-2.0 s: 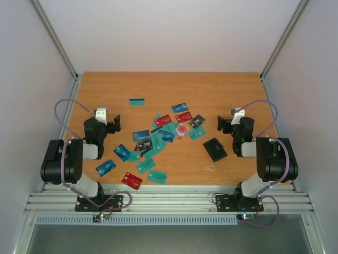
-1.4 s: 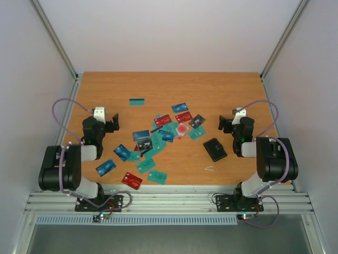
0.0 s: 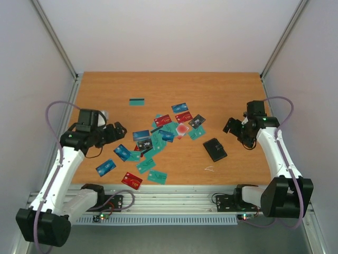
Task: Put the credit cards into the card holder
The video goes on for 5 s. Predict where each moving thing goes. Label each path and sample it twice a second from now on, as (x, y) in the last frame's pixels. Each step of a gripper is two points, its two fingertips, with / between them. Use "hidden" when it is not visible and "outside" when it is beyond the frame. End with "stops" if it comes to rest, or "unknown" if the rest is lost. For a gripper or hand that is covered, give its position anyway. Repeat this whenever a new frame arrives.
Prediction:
black card holder: (215, 150) (215, 150) (215, 150) (212, 147) (208, 149) (204, 151) (199, 153) (195, 152) (193, 150) (195, 143) (197, 137)
robot's left gripper: (111, 137)/(127, 131) (135, 149)/(150, 145) (157, 150)/(172, 149) (167, 146)/(182, 145) (171, 149)/(185, 147) (174, 152)/(186, 144) (184, 158)/(192, 148) (188, 157)/(192, 151) (191, 152)/(191, 152) (192, 139)/(192, 138) (194, 137)/(194, 137)
robot's right gripper: (222, 133)/(241, 137) (218, 151)/(231, 155) (220, 152)/(226, 155) (221, 153)/(221, 153) (216, 154)/(216, 154) (213, 152)/(213, 152) (208, 154)/(208, 154) (202, 153)/(202, 153) (200, 153)/(204, 158) (201, 141)/(213, 146) (200, 135)/(206, 137)

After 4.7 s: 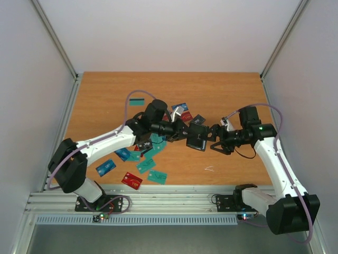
black card holder: (197, 137) (197, 137) (197, 138) (199, 139) (204, 141) hidden (194, 131) (194, 120) (192, 99) (196, 94) (197, 94)
robot's left gripper: (194, 135)/(194, 135) (193, 138)/(194, 137) (193, 136)/(196, 135) (180, 127)/(198, 135) (192, 140)/(209, 156) (203, 146)/(211, 153) (205, 144)/(207, 145) (183, 119)/(185, 119) (186, 105)/(186, 105) (191, 101)/(192, 101) (190, 103)/(191, 102)
robot's right gripper: (200, 141)/(210, 144) (201, 131)/(204, 131) (202, 129)/(203, 129) (208, 129)/(209, 130) (211, 133)/(212, 134) (212, 135)/(214, 135) (204, 128)/(223, 134) (206, 117)/(219, 119) (200, 96)/(203, 99) (200, 93)/(201, 95) (201, 93)/(201, 94)

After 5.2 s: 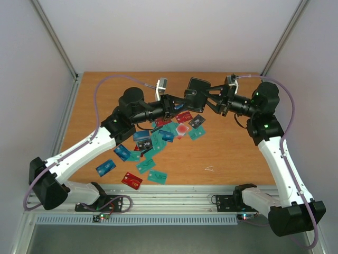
black card holder: (196, 95) (195, 97) (195, 102) (195, 117) (196, 124) (196, 125) (196, 126) (196, 126) (195, 125) (188, 120) (187, 119)
robot's left gripper: (189, 103)/(190, 103) (189, 105)/(190, 104) (185, 112)/(189, 108) (174, 113)/(185, 114) (186, 122)/(198, 126) (184, 123)/(195, 127) (185, 123)/(195, 127) (157, 125)/(166, 126) (147, 120)/(161, 120) (170, 125)/(183, 125) (169, 122)/(180, 122)
robot's right gripper: (201, 94)/(201, 96) (198, 104)/(199, 105) (198, 110)/(198, 110) (198, 123)/(199, 123) (198, 130)/(200, 130) (198, 130)/(199, 130) (198, 131)/(199, 131) (198, 131)/(200, 131) (197, 131)/(199, 131) (191, 126)/(192, 126) (190, 126)/(191, 125)

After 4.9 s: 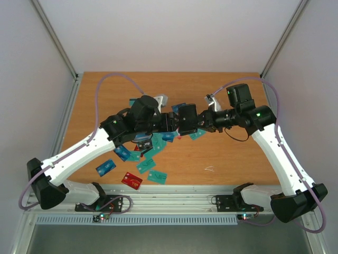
black card holder: (187, 120) (185, 116) (182, 114) (181, 116) (184, 134) (188, 150) (190, 153) (192, 154) (192, 155) (190, 157) (190, 157)
robot's left gripper: (170, 122)/(182, 122) (165, 124)/(173, 124) (168, 123)/(173, 124) (168, 122)/(168, 122) (175, 135)/(175, 135) (181, 150)/(181, 150) (183, 150)/(183, 150) (187, 151)/(187, 151) (185, 151)/(185, 151) (179, 157)/(179, 157) (178, 158)/(178, 158)
robot's right gripper: (190, 125)/(191, 125) (189, 124)/(189, 124) (186, 121)/(186, 121) (185, 123)/(186, 123) (184, 139)/(186, 139) (187, 157)/(195, 160) (190, 153)/(203, 154) (191, 151)/(200, 153) (194, 155)/(199, 156) stops

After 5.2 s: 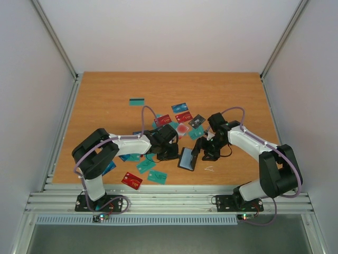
robot's left gripper: (178, 158)/(178, 158) (178, 158)/(178, 158) (177, 158)/(177, 158) (177, 158)/(177, 158) (172, 159)/(172, 159) (160, 155)/(167, 155) (178, 156)/(184, 158) (189, 160)/(194, 162) (184, 165)/(189, 167) (158, 163)/(171, 165) (122, 181)/(141, 175)
robot's right gripper: (192, 156)/(201, 158) (191, 158)/(203, 160) (190, 158)/(204, 160) (199, 163)/(208, 164) (203, 166)/(208, 166) (201, 166)/(206, 166) (200, 163)/(205, 163) (200, 147)/(205, 147) (189, 145)/(193, 146) (188, 154)/(190, 156) (187, 155)/(190, 157)

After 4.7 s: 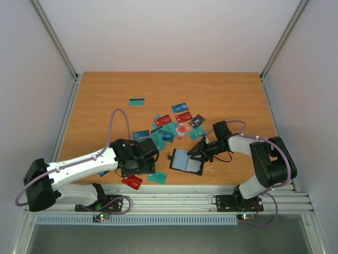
red VIP card: (132, 180) (132, 180) (132, 180) (132, 180) (133, 180) (133, 180) (134, 176) (136, 171) (142, 165) (155, 152) (168, 139)
robot's left gripper: (132, 172)/(152, 171) (118, 189)/(135, 178) (126, 189)/(138, 176) (129, 190)/(138, 178) (131, 187)/(137, 179) (130, 186)/(134, 182) (131, 178)/(133, 176) (133, 174)/(133, 174) (135, 169)/(135, 169) (145, 154)/(145, 154) (163, 138)/(163, 138)
robot's right gripper: (187, 155)/(190, 157) (187, 156)/(190, 158) (188, 156)/(190, 158) (189, 157)/(191, 159) (189, 158)/(191, 160) (189, 158)/(191, 160) (189, 158)/(191, 159) (189, 158)/(191, 159) (188, 157)/(191, 159) (186, 149)/(189, 150) (186, 142)/(188, 144)

